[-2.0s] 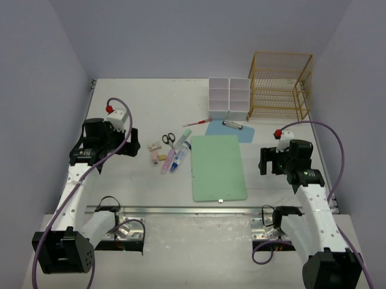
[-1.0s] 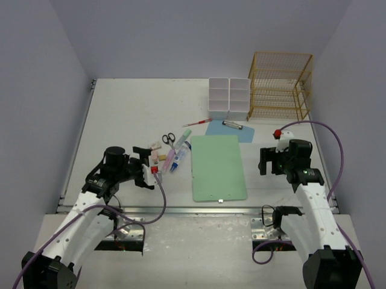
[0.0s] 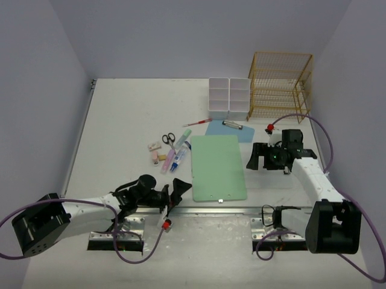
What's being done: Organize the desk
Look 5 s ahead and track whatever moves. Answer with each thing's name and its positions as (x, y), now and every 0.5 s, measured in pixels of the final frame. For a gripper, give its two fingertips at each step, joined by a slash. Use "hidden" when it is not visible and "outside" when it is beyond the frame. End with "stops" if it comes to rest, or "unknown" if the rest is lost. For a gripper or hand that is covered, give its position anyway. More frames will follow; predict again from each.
green clipboard: (218, 167) (218, 167) (219, 166) (219, 166) (220, 165) (222, 163) (224, 162) (228, 159) (231, 153) (232, 150) (232, 148)
robot's left gripper: (192, 188)/(183, 199) (199, 191)/(191, 199) (199, 198)/(189, 206) (203, 197)/(194, 204) (210, 193)/(205, 199) (204, 196)/(204, 197) (214, 184)/(214, 184) (214, 190)/(214, 190) (223, 168)/(223, 168) (225, 162)/(225, 162) (227, 161)/(227, 161)
robot's right gripper: (247, 166)/(263, 167) (244, 166)/(260, 167) (244, 165)/(260, 166) (244, 164)/(260, 165) (244, 162)/(260, 164) (243, 161)/(259, 163) (252, 136)/(269, 120) (253, 173)/(258, 150) (256, 177)/(259, 154) (253, 171)/(256, 151) (247, 168)/(247, 152)

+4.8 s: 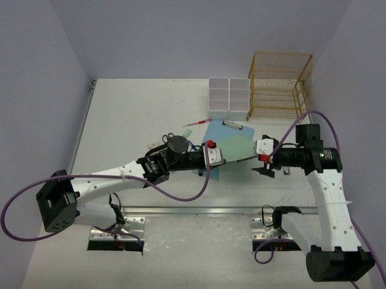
green clipboard: (232, 148) (233, 148) (238, 140) (251, 118) (278, 66) (286, 53) (287, 56) (288, 60) (289, 62) (288, 66) (285, 70)
robot's left gripper: (226, 161)/(226, 161) (226, 161)/(226, 161) (223, 144)/(228, 164) (189, 103)/(204, 130) (176, 109)/(193, 131) (177, 112)/(194, 133) (178, 113)/(195, 134) (179, 114)/(196, 134) (180, 114)/(196, 135) stops
robot's right gripper: (250, 168)/(252, 150) (246, 163)/(246, 155) (249, 148)/(249, 148) (263, 126)/(263, 125) (283, 69)/(283, 69) (294, 59)/(294, 59) (290, 62)/(290, 62) (294, 69)/(294, 69) (298, 71)/(298, 70) (296, 74)/(296, 74) (293, 76)/(293, 74)

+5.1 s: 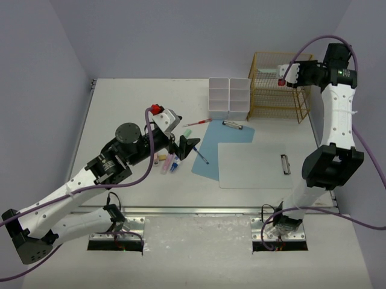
white clipboard: (255, 166) (255, 166) (255, 166) (255, 166) (255, 166) (255, 166) (255, 165) (259, 164) (271, 144) (279, 116) (302, 77)
robot's left gripper: (182, 117)/(198, 137) (183, 117)/(199, 137) (191, 133)/(204, 151) (206, 155)/(216, 166) (208, 151)/(219, 162) (200, 148)/(211, 157) (199, 146)/(210, 155) (198, 147)/(209, 156) (195, 146)/(207, 155) stops
robot's right gripper: (293, 74)/(295, 67) (304, 42)/(314, 21) (296, 62)/(310, 41) (269, 154)/(276, 147) (278, 165)/(285, 163) (281, 163)/(289, 162) (282, 164)/(288, 164) (287, 159)/(290, 159) (305, 125)/(309, 123) (312, 96)/(316, 92) (327, 51)/(331, 46)

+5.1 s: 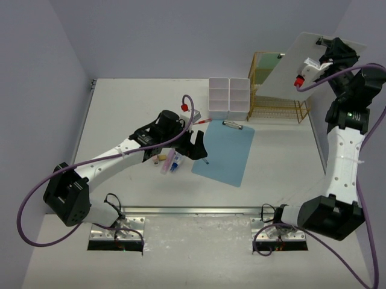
green clipboard: (283, 70) (283, 70) (284, 68) (285, 66) (284, 65) (283, 61) stops
white clipboard: (308, 69) (311, 53) (300, 56) (291, 60) (286, 68) stops
robot's left gripper: (194, 146)/(206, 154) (194, 146)/(206, 154) (193, 146)/(206, 154) (191, 143)/(204, 150) (191, 143)/(203, 150) (190, 144)/(202, 150) (189, 142)/(201, 149) (186, 142)/(199, 149) stops
robot's right gripper: (329, 45)/(333, 40) (328, 27)/(331, 23) (307, 27)/(309, 22) (295, 35)/(296, 30) (287, 44)/(288, 39) (285, 56)/(286, 37) (292, 32)/(299, 12) (263, 68)/(266, 59) (247, 128)/(249, 123) (237, 133)/(239, 126) (235, 133)/(237, 125)

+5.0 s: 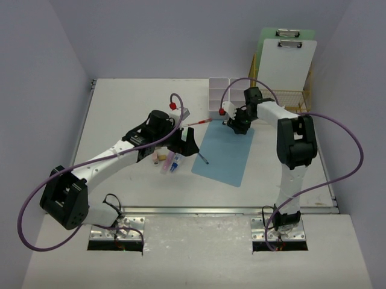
blue clipboard: (224, 152) (224, 154) (223, 164) (223, 167) (224, 165) (224, 165) (231, 152) (240, 142) (247, 124) (254, 104) (270, 93)
robot's right gripper: (235, 133)/(237, 125) (231, 132)/(233, 125) (233, 144)/(233, 141) (233, 144)/(234, 138) (232, 143)/(233, 138) (232, 140)/(232, 139) (237, 123)/(237, 123) (246, 112)/(246, 112) (252, 101)/(252, 101) (259, 85)/(259, 85) (283, 60)/(283, 60)

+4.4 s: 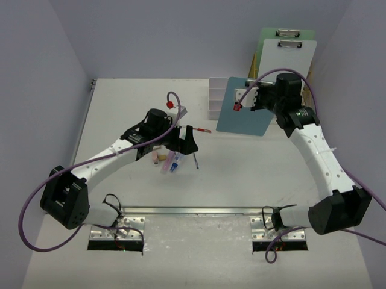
blue clipboard: (250, 107) (266, 96) (282, 85) (296, 76) (291, 79) (289, 81) (287, 83) stops
robot's left gripper: (182, 142)/(197, 149) (182, 141)/(197, 148) (181, 141)/(196, 148) (181, 141)/(196, 149) (181, 142)/(196, 149) (182, 142)/(197, 149) (182, 142)/(197, 149) (177, 134)/(194, 141) (162, 134)/(180, 143) (162, 151)/(174, 159) (177, 152)/(185, 159)
robot's right gripper: (257, 88)/(257, 88) (275, 66)/(275, 66) (299, 52)/(299, 52) (309, 44)/(309, 44) (303, 47)/(303, 47) (293, 64)/(293, 64) (290, 76)/(293, 56) (294, 57)/(305, 33) (284, 83)/(302, 62) (253, 139)/(261, 127) (251, 144)/(255, 133)

